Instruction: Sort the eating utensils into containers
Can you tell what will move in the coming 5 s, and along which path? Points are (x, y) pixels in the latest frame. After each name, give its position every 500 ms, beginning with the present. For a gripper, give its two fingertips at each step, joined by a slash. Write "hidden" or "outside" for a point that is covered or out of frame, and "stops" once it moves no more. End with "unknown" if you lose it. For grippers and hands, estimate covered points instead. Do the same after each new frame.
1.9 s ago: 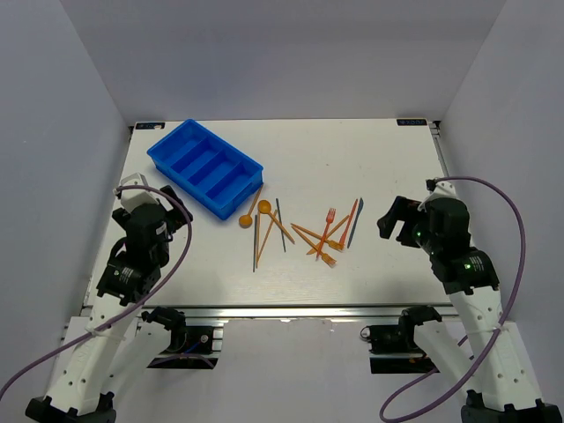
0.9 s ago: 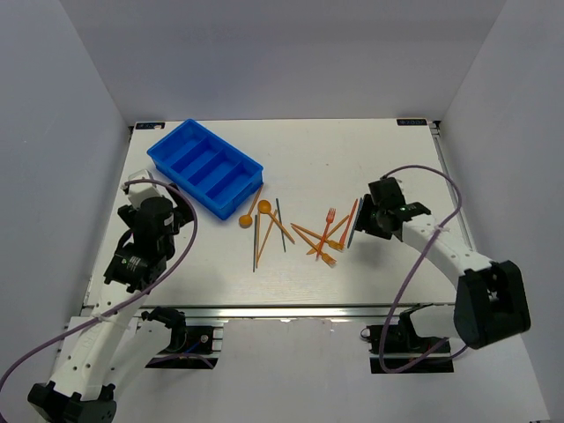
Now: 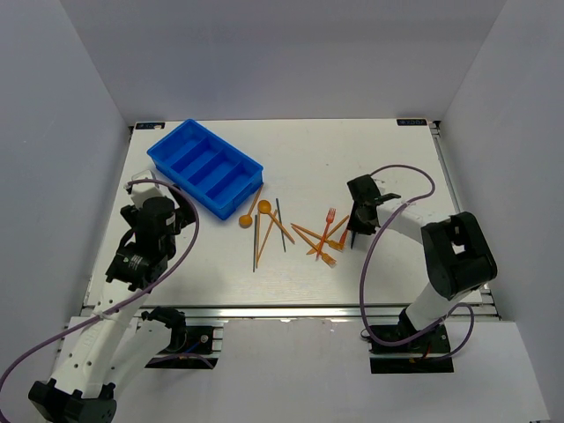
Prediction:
dark blue plastic knife: (356, 222) (363, 226) (326, 209) (306, 214) (293, 217) hidden hidden (238, 183) stops
robot's left gripper: (153, 216)/(183, 203) (189, 214)/(216, 204) (277, 209)/(296, 204) (289, 209)/(301, 204) (296, 202)/(296, 202) (233, 146)/(233, 146) (238, 158)/(238, 158) (236, 169)/(244, 173) (205, 131)/(236, 135) (170, 186)/(202, 180) (176, 204)/(207, 200)
robot's right gripper: (353, 229)/(359, 231) (362, 235)/(362, 235) (332, 220)/(332, 220) (302, 230)/(302, 230) (286, 228)/(307, 224) (323, 219)/(348, 216) (333, 233)/(359, 228) (331, 235)/(357, 230) (327, 233)/(354, 230) (350, 227)/(363, 229) (348, 215)/(357, 217)

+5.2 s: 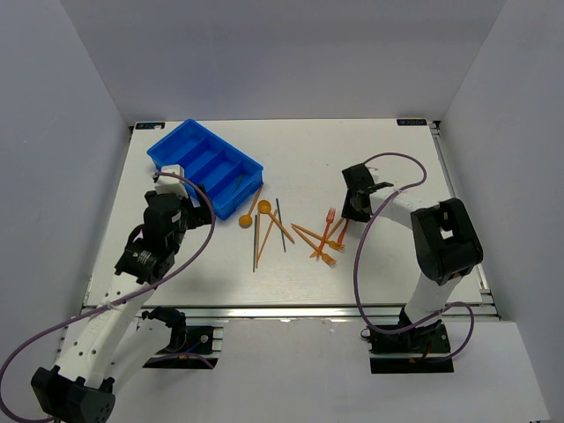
red-orange plastic knife: (347, 222) (351, 223) (354, 222) (341, 215) (330, 215) (300, 206) (253, 187) (227, 177) (229, 179) hidden hidden
robot's left gripper: (179, 204)/(209, 201) (180, 204)/(211, 201) (202, 202)/(230, 198) (286, 206)/(303, 207) (319, 215)/(334, 221) (331, 216)/(331, 216) (256, 180)/(256, 180) (235, 169)/(236, 169) (235, 171)/(236, 171) (232, 173)/(238, 176) (220, 169)/(242, 177)
robot's right gripper: (348, 216)/(357, 218) (353, 210)/(355, 211) (356, 216)/(356, 216) (339, 197)/(339, 197) (329, 195)/(329, 195) (322, 198)/(322, 198) (350, 185)/(375, 192) (344, 203)/(368, 206) stops

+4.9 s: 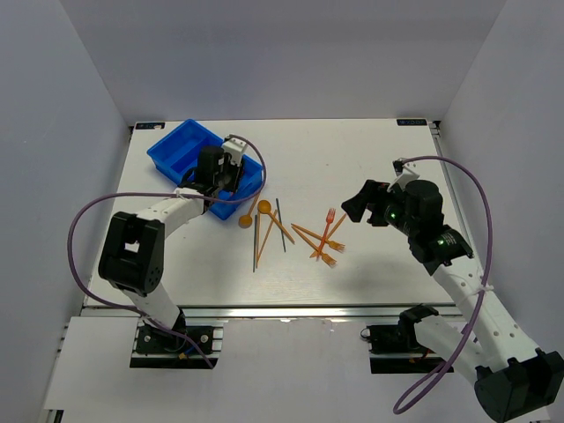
orange plastic knife: (328, 236) (328, 236) (328, 236) (327, 236) (334, 231) (353, 215) (354, 202) (315, 196) (287, 210) (275, 204) hidden
orange plastic fork: (321, 238) (321, 238) (321, 238) (321, 238) (324, 237) (343, 229) (348, 236) (346, 243) stops
robot's left gripper: (229, 173)/(239, 178) (183, 152)/(215, 148) (173, 210)/(203, 205) (178, 210)/(208, 206) (178, 210)/(208, 206) (178, 210)/(208, 206) (181, 209)/(211, 205) (260, 204)/(278, 213) (278, 207)/(291, 214) (280, 206)/(280, 206) (225, 173)/(225, 173)
robot's right gripper: (343, 204)/(367, 205) (334, 216)/(355, 219) (334, 227)/(343, 229) (331, 226)/(335, 227) (340, 220)/(340, 220) (368, 199)/(368, 199) (375, 170)/(375, 170) (313, 180)/(313, 180) (287, 196)/(287, 196) (275, 195)/(298, 197) (334, 183)/(360, 191)

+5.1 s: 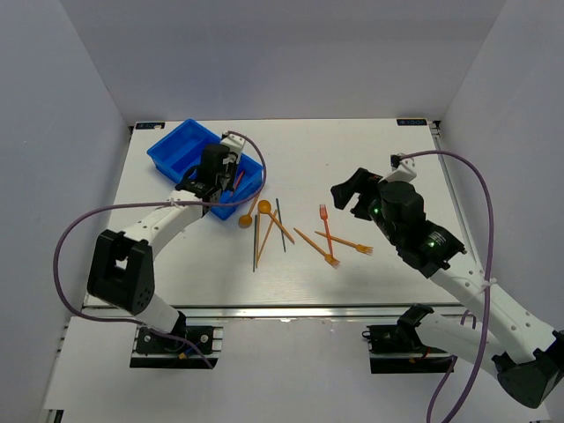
red-orange plastic fork: (327, 229) (327, 229) (327, 229) (327, 229) (327, 229) (327, 229) (316, 229) (286, 228) (282, 219) hidden hidden
robot's left gripper: (226, 174)/(226, 174) (229, 167)/(229, 167) (229, 172)/(230, 172) (226, 173)/(236, 176) (191, 141)/(222, 139) (190, 192)/(220, 191) (228, 193)/(252, 190) (274, 198)/(285, 196) (259, 173)/(259, 173) (215, 136)/(215, 136) (219, 118)/(219, 118)
robot's right gripper: (333, 188)/(359, 195) (333, 199)/(359, 204) (330, 201)/(356, 205) (330, 201)/(356, 205) (323, 227)/(336, 226) (325, 228)/(330, 227) (319, 222)/(319, 222) (282, 221)/(282, 221) (282, 216)/(305, 211) (319, 218)/(345, 214) (317, 232)/(342, 226)

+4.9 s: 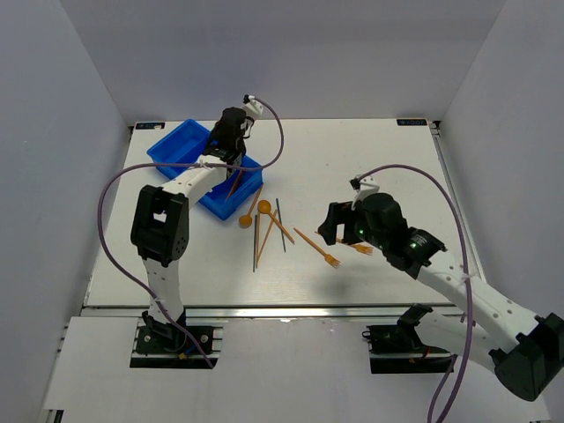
orange plastic fork: (319, 249) (319, 249) (319, 249) (319, 249) (319, 249) (312, 241) (300, 229) (291, 232) hidden hidden hidden
robot's left gripper: (217, 124)/(217, 124) (217, 122)/(217, 122) (212, 142)/(216, 146) (198, 120)/(223, 131) (179, 148)/(212, 143) (190, 187)/(220, 183) (271, 209)/(289, 202) (289, 203)/(289, 203) (223, 128)/(223, 128) (215, 141)/(215, 141) (212, 149)/(218, 151)
robot's right gripper: (319, 229)/(345, 224) (315, 231)/(340, 225) (320, 227)/(345, 222) (327, 234)/(351, 230) (313, 245)/(326, 239) (317, 249)/(317, 249) (298, 225)/(298, 225) (287, 230)/(287, 230) (315, 212)/(339, 209) (329, 222)/(355, 217) (330, 222)/(357, 217)

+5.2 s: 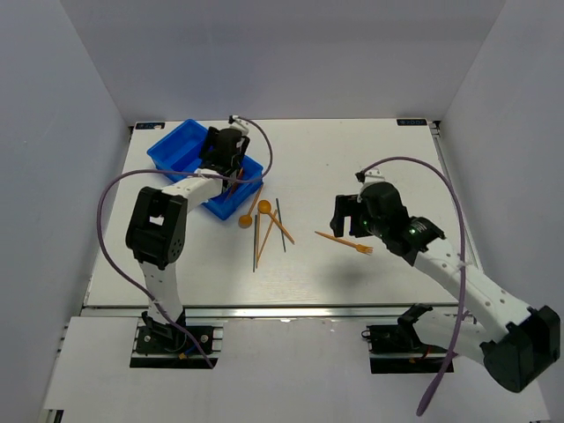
orange plastic fork: (346, 243) (346, 243) (342, 241) (318, 231) (269, 215) (232, 167) hidden hidden (216, 177) stops
robot's left gripper: (205, 147)/(226, 154) (180, 129)/(214, 126) (192, 188)/(223, 188) (256, 214)/(276, 209) (286, 202)/(286, 202) (225, 128)/(226, 128) (216, 141)/(216, 141) (205, 143)/(225, 151) (171, 95)/(207, 94) (158, 190)/(191, 183) (168, 196)/(200, 191)
robot's right gripper: (332, 223)/(359, 220) (339, 229)/(360, 222) (344, 243)/(349, 240) (313, 229)/(313, 229) (277, 228)/(278, 228) (307, 215)/(329, 213) (317, 231)/(339, 224) (314, 233)/(337, 226) (288, 227)/(306, 220) (275, 223)/(281, 219) (278, 224)/(280, 222)

